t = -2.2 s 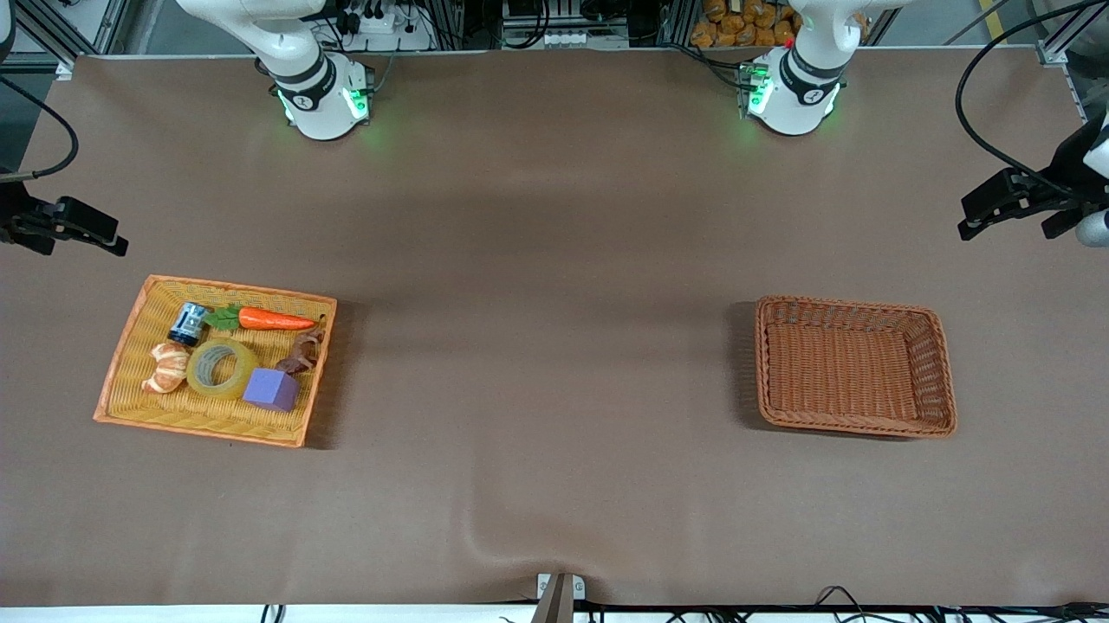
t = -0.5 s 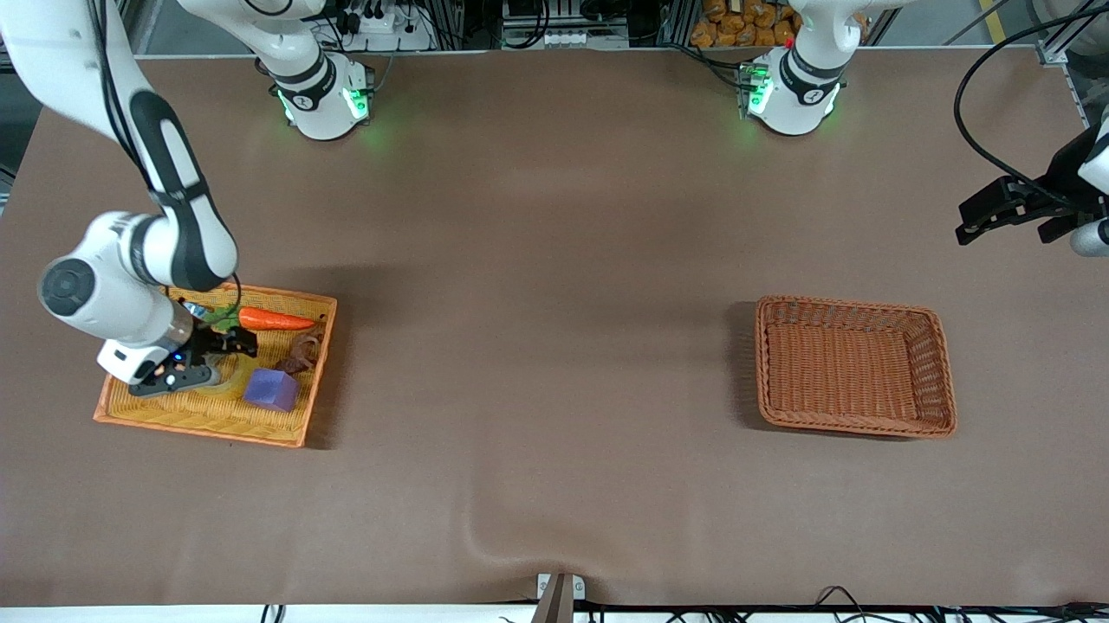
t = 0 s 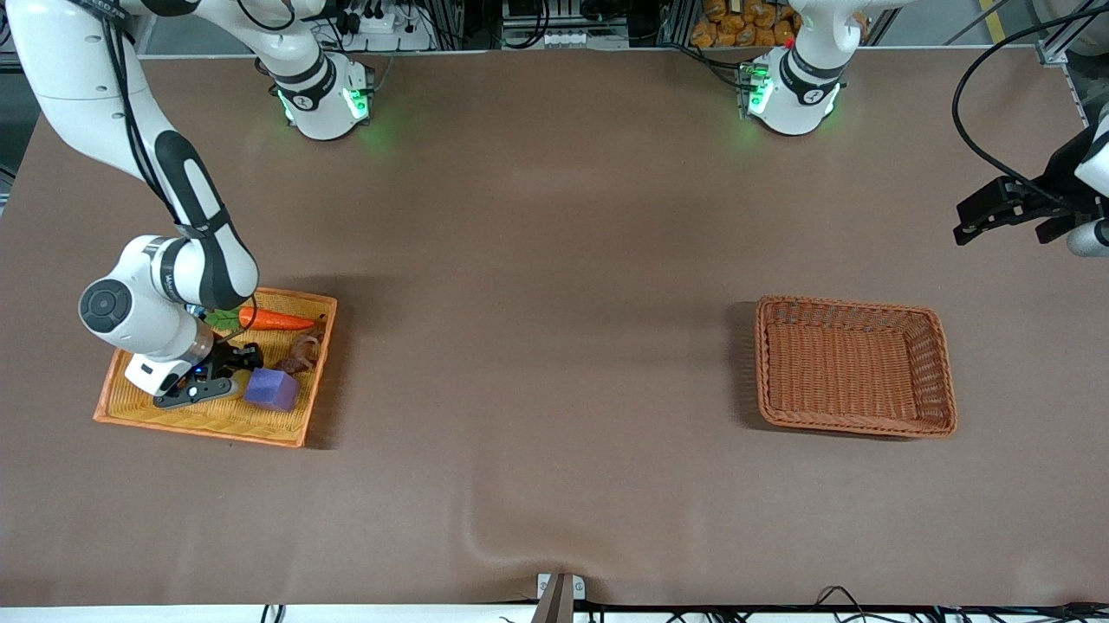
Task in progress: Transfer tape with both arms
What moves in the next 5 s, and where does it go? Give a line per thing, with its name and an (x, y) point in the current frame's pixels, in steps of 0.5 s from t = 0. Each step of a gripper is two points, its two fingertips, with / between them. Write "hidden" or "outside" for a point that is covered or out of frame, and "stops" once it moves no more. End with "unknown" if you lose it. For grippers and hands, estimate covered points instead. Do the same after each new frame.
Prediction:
yellow tape roll: (222, 369) (213, 381) (255, 368) (417, 348) (557, 324) (569, 326) (582, 328) stops
robot's left gripper: (961, 239)/(1036, 236) (958, 240)/(1033, 238) (955, 244)/(1030, 241) (952, 249)/(1027, 247) (951, 252)/(1025, 250) (946, 254)/(1020, 253) (944, 255)/(1018, 254) (909, 261)/(978, 263) (767, 328)/(825, 326) (636, 336)/(688, 328) (586, 330)/(631, 325)
robot's right gripper: (227, 375)/(256, 368) (229, 376)/(240, 372) (258, 356)/(269, 352) (436, 330)/(448, 327) (595, 319)/(606, 319) (595, 324)/(621, 327) (473, 351)/(525, 356) (252, 323)/(310, 318) (132, 272)/(192, 267) (68, 242)/(135, 232) (40, 240)/(112, 229)

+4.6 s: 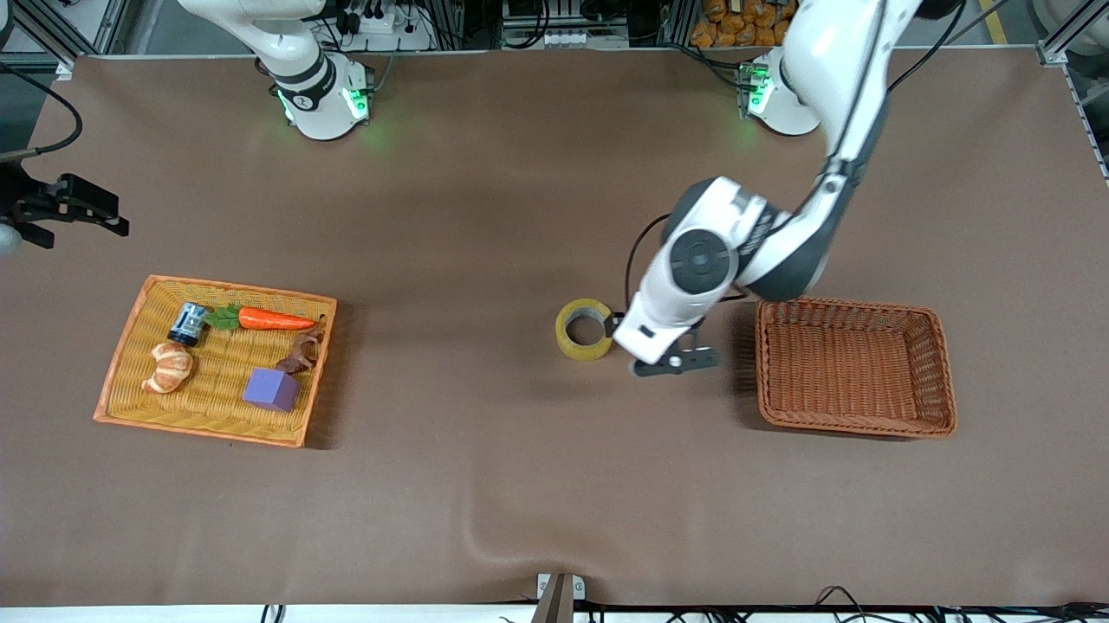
yellow tape roll: (586, 329) (585, 330) (595, 338) (668, 366) (738, 369) (809, 371) (825, 375) stops
robot's left gripper: (622, 334)/(672, 327) (586, 329)/(626, 324) (601, 332)/(611, 330) (720, 365)/(731, 360) (838, 369)/(847, 363) (839, 366)/(847, 360) (838, 366)/(846, 360) (838, 375)/(864, 357) (869, 380)/(909, 354) (967, 354)/(1027, 333) (978, 280)/(1051, 263)
robot's right gripper: (57, 241)/(126, 230) (29, 250)/(104, 239) (35, 258)/(108, 247) (32, 255)/(105, 245) (30, 255)/(104, 244) (37, 257)/(111, 245) (44, 257)/(116, 254) (47, 258)/(118, 256) (51, 260)/(122, 257) stops

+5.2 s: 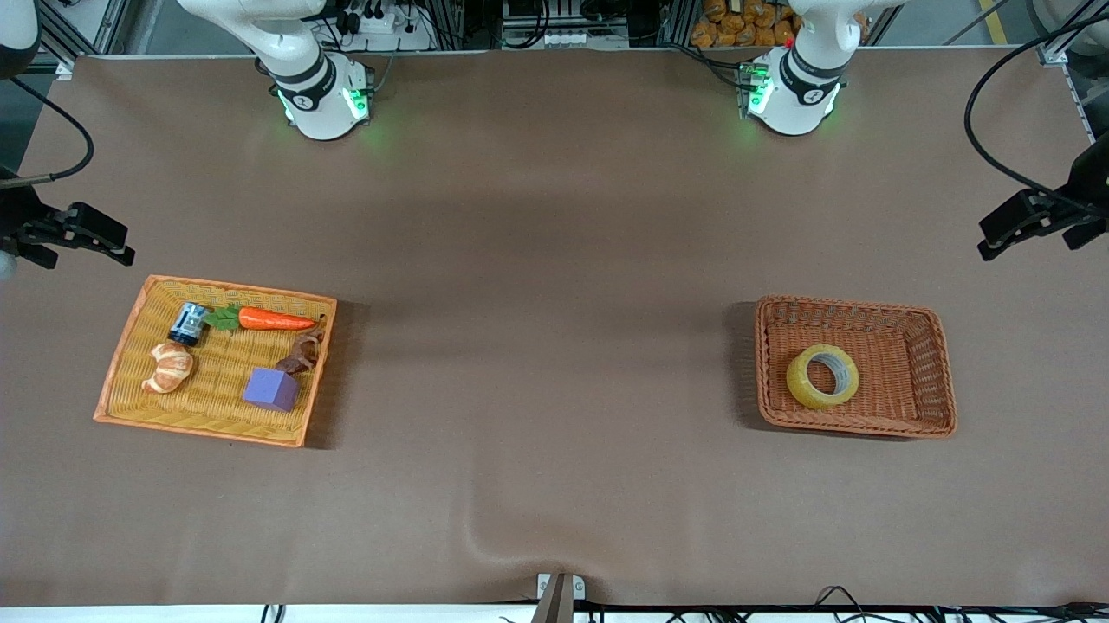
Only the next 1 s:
robot's left gripper: (986, 255)/(1064, 243) (988, 224)/(1064, 214) (973, 229)/(1049, 221)

